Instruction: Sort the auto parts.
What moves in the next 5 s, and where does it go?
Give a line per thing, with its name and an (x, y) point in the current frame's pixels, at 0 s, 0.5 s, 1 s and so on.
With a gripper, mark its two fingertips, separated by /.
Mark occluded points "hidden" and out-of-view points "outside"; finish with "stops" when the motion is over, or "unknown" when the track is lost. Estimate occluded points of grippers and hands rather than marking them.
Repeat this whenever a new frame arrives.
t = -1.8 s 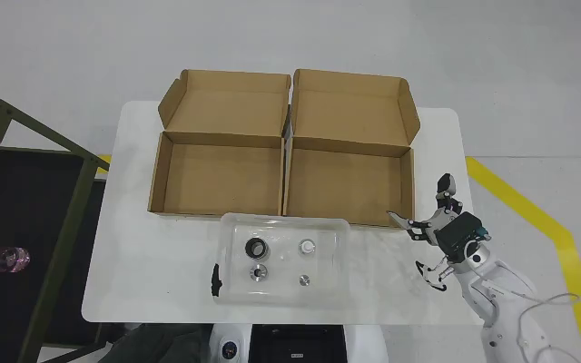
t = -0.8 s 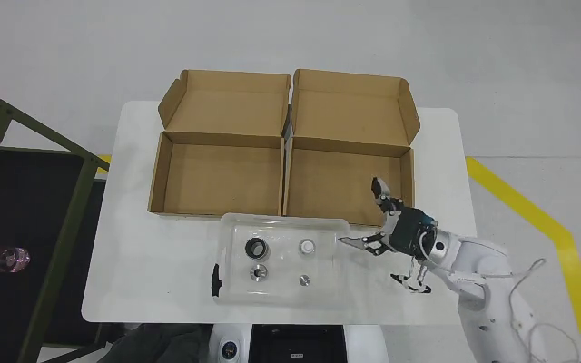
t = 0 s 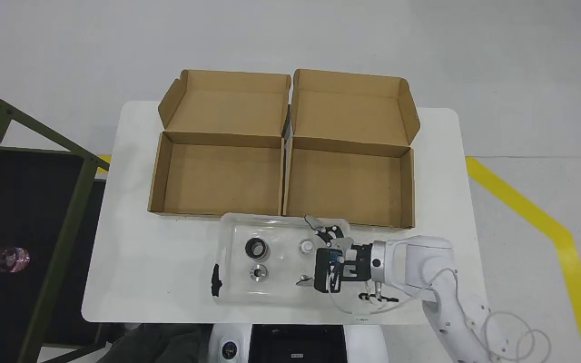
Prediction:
small white plastic bottle: (307, 247) (307, 247) (307, 249) (299, 247) (289, 230) (298, 202) (309, 175) (309, 166) stops
robot's right gripper: (298, 287)/(303, 219) (301, 292)/(302, 230) (300, 264)/(301, 238) (289, 256)/(290, 238) (281, 241)/(284, 221) (289, 212)/(294, 192) (301, 184)/(307, 166) (302, 171)/(307, 157) (299, 174)/(306, 157) (295, 184)/(317, 130) (297, 237)/(307, 171)

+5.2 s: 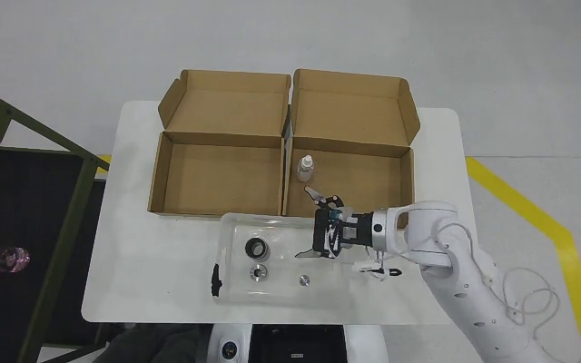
small silver metal fitting: (304, 280) hidden hidden hidden (304, 280) (300, 278) (291, 264) (294, 237) (313, 202) (325, 181) (324, 180)
robot's right gripper: (298, 261)/(304, 192) (300, 288)/(299, 220) (304, 297)/(299, 233) (307, 305)/(300, 243) (303, 293)/(297, 261) (296, 283)/(295, 276) (280, 268)/(279, 261) (284, 243)/(284, 235) (305, 204)/(307, 196) (319, 181)/(321, 174) (321, 180)/(323, 174)

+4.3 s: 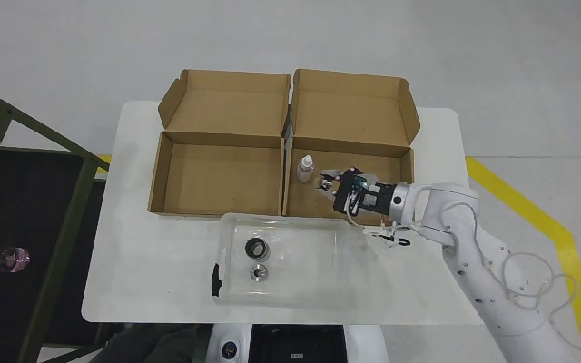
robot's right gripper: (317, 186)/(319, 179) (322, 180)/(324, 174) (318, 182)/(320, 177) (315, 194)/(331, 146) (297, 229)/(315, 164) (266, 277)/(273, 207) (250, 291)/(250, 222) (243, 282)/(244, 232) (250, 268)/(253, 227) (248, 262)/(250, 232) (244, 263)/(245, 236)

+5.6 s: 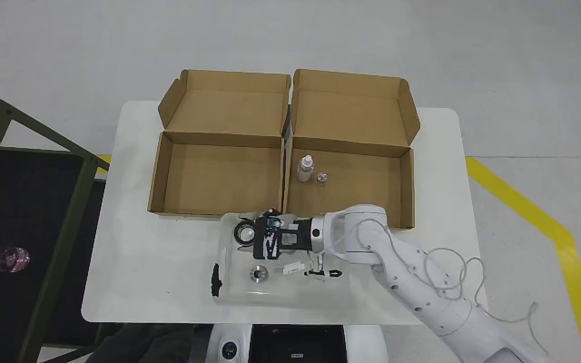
black cylindrical sleeve: (245, 233) (252, 208) (256, 184) (248, 172) (252, 167) (258, 162) stops
robot's right gripper: (239, 249)/(241, 219) (241, 227)/(246, 194) (249, 197)/(257, 169) (238, 186)/(246, 160) (243, 171)/(252, 149) (245, 170)/(254, 147) (231, 166)/(243, 135) (224, 221)/(231, 180) (245, 279)/(246, 232) (253, 291)/(252, 247) (254, 292)/(253, 251)

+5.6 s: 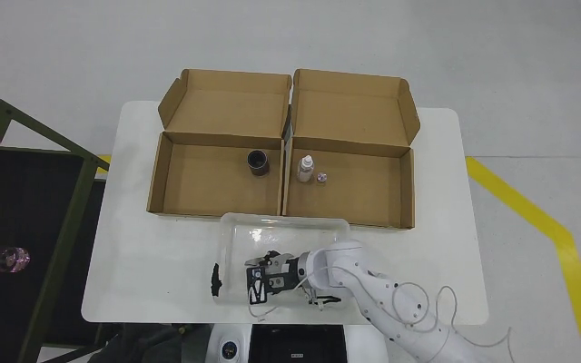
silver metal bushing: hidden (246, 262) (245, 234) (254, 216) (261, 194) (251, 185) (245, 186) hidden hidden (250, 191) (250, 191)
robot's right gripper: (251, 285)/(249, 264) (239, 273)/(238, 253) (235, 248)/(237, 224) (242, 230)/(247, 205) (248, 205)/(254, 183) (242, 195)/(246, 175) (237, 197)/(239, 179) (237, 201)/(238, 184) (242, 202)/(242, 185) (240, 201)/(240, 177) (224, 187)/(227, 156)

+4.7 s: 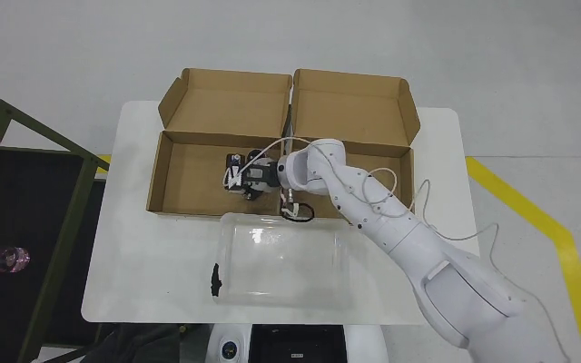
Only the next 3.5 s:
robot's right gripper: (231, 193)/(232, 168) (232, 186)/(237, 152) (279, 191)/(293, 148) (335, 202)/(367, 163) (374, 213)/(425, 178) (382, 212)/(439, 178) stops

